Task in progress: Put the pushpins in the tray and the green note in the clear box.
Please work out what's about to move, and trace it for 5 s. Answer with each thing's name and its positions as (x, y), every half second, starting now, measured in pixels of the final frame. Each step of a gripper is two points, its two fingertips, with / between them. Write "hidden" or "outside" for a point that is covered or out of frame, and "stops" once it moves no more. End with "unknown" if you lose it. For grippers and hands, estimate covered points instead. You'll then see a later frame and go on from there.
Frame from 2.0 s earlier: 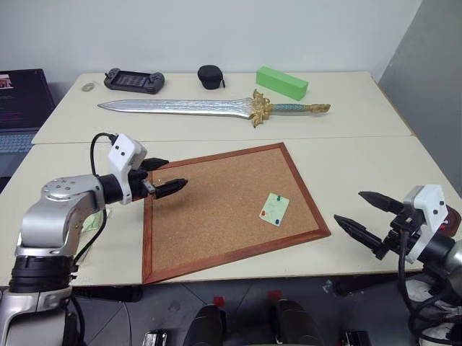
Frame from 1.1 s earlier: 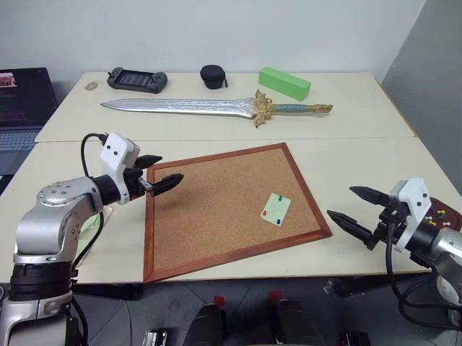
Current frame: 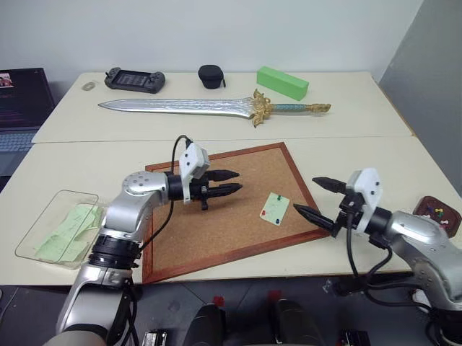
green pushpin: (279, 198) (279, 198) (279, 198) (279, 198) (279, 198) (287, 194) (301, 187) (315, 180) hidden hidden hidden
left gripper: (240, 174)/(243, 186) (246, 187)/(247, 189) (247, 204)/(247, 206) stops
right gripper: (293, 205)/(312, 180) (283, 201)/(302, 178) (271, 202)/(288, 181) (271, 201)/(283, 187) (274, 197)/(277, 192) (283, 191)/(284, 189) (297, 184)/(298, 182) (310, 177)/(312, 174) (388, 192)/(390, 189) (440, 218)/(441, 216) (436, 222)/(446, 213)

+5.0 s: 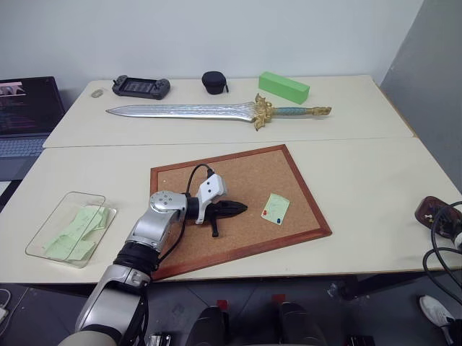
blue pushpin: (278, 221) (278, 221) (278, 221) (278, 221) (278, 221) (278, 221) (277, 220) (279, 206) (357, 176) hidden (429, 211)
right gripper: (436, 222)/(446, 213) (359, 195)/(378, 181) (293, 225)/(303, 202) (272, 229)/(280, 210) (269, 224)/(274, 211) (271, 218)/(271, 216) (271, 218)/(271, 216) (274, 204)/(274, 202) (352, 173)/(354, 171) (435, 207)/(437, 205) (430, 211)/(439, 205)

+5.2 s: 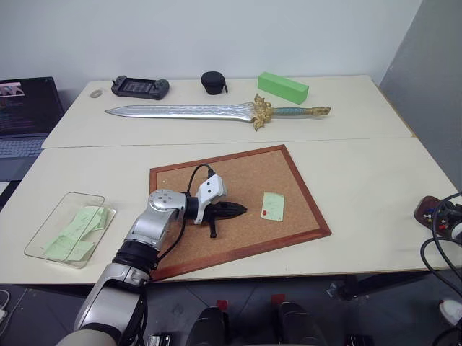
red pushpin: (264, 213) (264, 213) (264, 213) (264, 213) (264, 213) (264, 209) (263, 200) (259, 203) (255, 206) (256, 197) (266, 174)
green paper note: (273, 206) (273, 206) (273, 206) (273, 206) (273, 206) (273, 203) (272, 196) (266, 204) (259, 212) (249, 205) (267, 189)
left gripper: (247, 209)/(247, 210) (247, 209)/(247, 210) (248, 208)/(248, 210) (247, 209)/(247, 210) (246, 209)/(246, 210) (246, 209)/(246, 210) (248, 207)/(248, 209) (255, 198)/(254, 200) (262, 190)/(260, 192) (263, 189)/(260, 190) (254, 181)/(250, 181)
right gripper: (427, 213)/(440, 205) (369, 185)/(381, 179) (278, 208)/(284, 197) (257, 216)/(261, 204) (254, 212)/(258, 205) (256, 206)/(257, 204) (256, 198)/(257, 195) (253, 202)/(253, 199) (249, 206)/(249, 204) (250, 197)/(250, 195) (261, 174)/(262, 170)

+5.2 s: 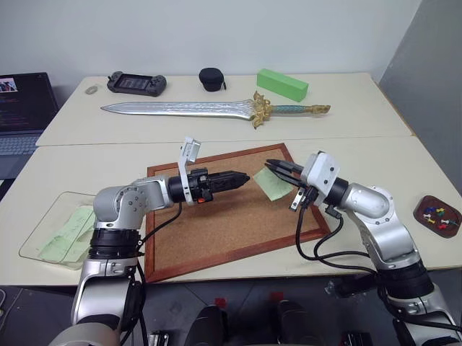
green pushpin: (446, 223) (446, 223) (446, 223) (446, 223) (451, 225) (455, 226) hidden hidden hidden hidden hidden
red pushpin: (271, 165) (269, 160) (266, 158) (262, 156) (290, 162) (350, 172) hidden hidden (438, 216) hidden hidden
green paper note: (274, 182) (271, 179) (268, 177) (264, 174) (267, 180) (279, 190) (299, 201) (312, 212) (310, 214) (297, 190) (206, 150)
left gripper: (250, 177)/(246, 177) (256, 178)/(253, 178) (262, 177)/(259, 178) (268, 177)/(265, 177) (270, 183)/(270, 185) (282, 193)/(282, 195) (302, 202)/(301, 203) (315, 211)/(315, 212) (314, 213)/(313, 215) (299, 190)/(299, 191) (209, 149)/(210, 151)
right gripper: (265, 164)/(266, 160) (263, 159)/(265, 156) (259, 157)/(262, 153) (256, 155)/(258, 151) (284, 160)/(287, 156) (346, 169)/(349, 166) (397, 193)/(400, 190) (438, 212)/(440, 210) (436, 216)/(444, 209) (387, 185)/(398, 178) (304, 191)/(314, 173)

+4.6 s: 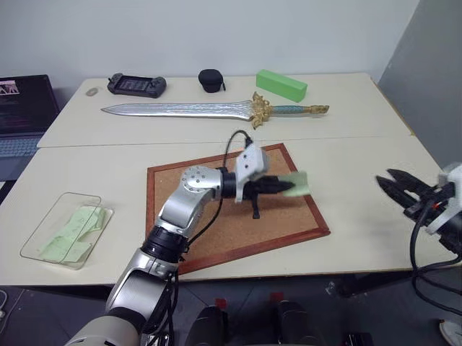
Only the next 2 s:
green paper note: (293, 185) (185, 141) (92, 169) hidden (66, 232)
left gripper: (295, 184)/(295, 185) (188, 141)/(189, 142) (83, 176)/(85, 176) (41, 200)/(51, 198) (39, 192)/(92, 180)
right gripper: (375, 177)/(387, 170) (286, 195)/(296, 174) (263, 215)/(274, 174) (261, 220)/(271, 179) (268, 214)/(282, 179)

